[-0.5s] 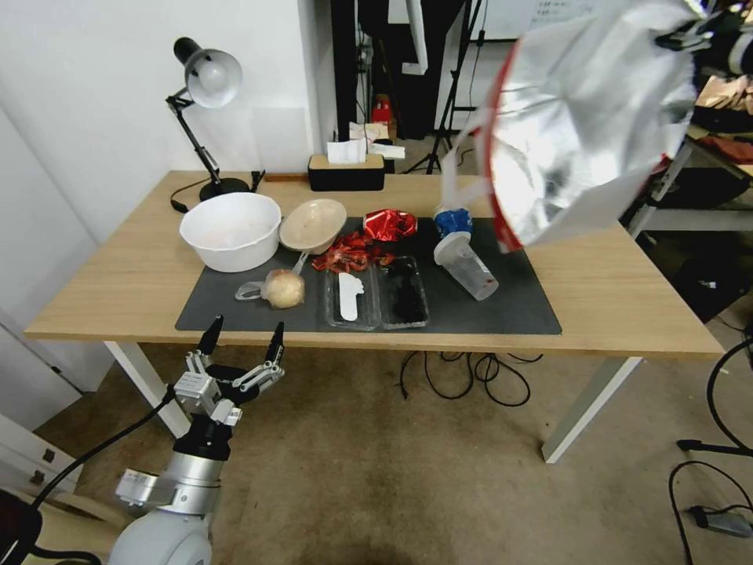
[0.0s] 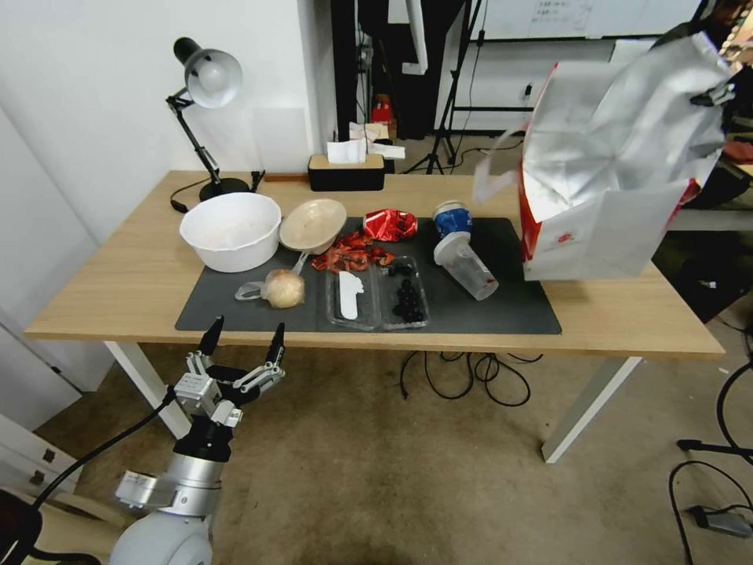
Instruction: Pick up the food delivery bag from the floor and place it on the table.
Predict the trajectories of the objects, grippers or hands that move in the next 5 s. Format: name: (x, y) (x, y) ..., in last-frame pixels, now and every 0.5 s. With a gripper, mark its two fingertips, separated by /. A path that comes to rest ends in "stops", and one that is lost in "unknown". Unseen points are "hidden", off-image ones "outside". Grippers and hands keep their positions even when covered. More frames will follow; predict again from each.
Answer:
white and red food delivery bag: (614, 169) (605, 188) (595, 207) (595, 208) (595, 210) (595, 210) (594, 215) stops
robot's left gripper: (223, 318)/(281, 325) (220, 318)/(278, 325) (220, 319)/(279, 327) (219, 321)/(279, 329) (218, 320)/(277, 328) (219, 318)/(278, 326) (219, 317)/(278, 325) (220, 315)/(279, 324) (217, 312)/(276, 320) (216, 308)/(275, 316) (205, 293)/(267, 303)
robot's right gripper: (707, 93)/(707, 93) (675, 140)/(674, 140) (673, 159)/(673, 158) (679, 160)/(679, 160) (666, 165)/(666, 165) (679, 163)/(673, 160) (688, 167)/(657, 150) (703, 156)/(653, 130) (751, 150)/(688, 127) outside/(741, 10) (721, 136)/(653, 127)

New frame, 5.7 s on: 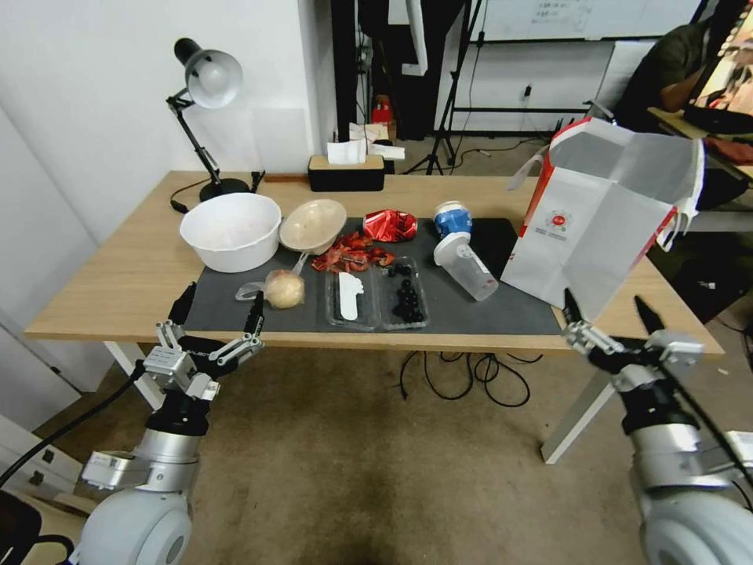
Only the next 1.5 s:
robot's left gripper: (195, 284)/(260, 294) (190, 296)/(255, 301) (197, 331)/(257, 336) (193, 335)/(253, 339)
robot's right gripper: (628, 303)/(561, 297) (617, 332)/(553, 325) (600, 336)/(542, 334) (575, 347)/(521, 349)

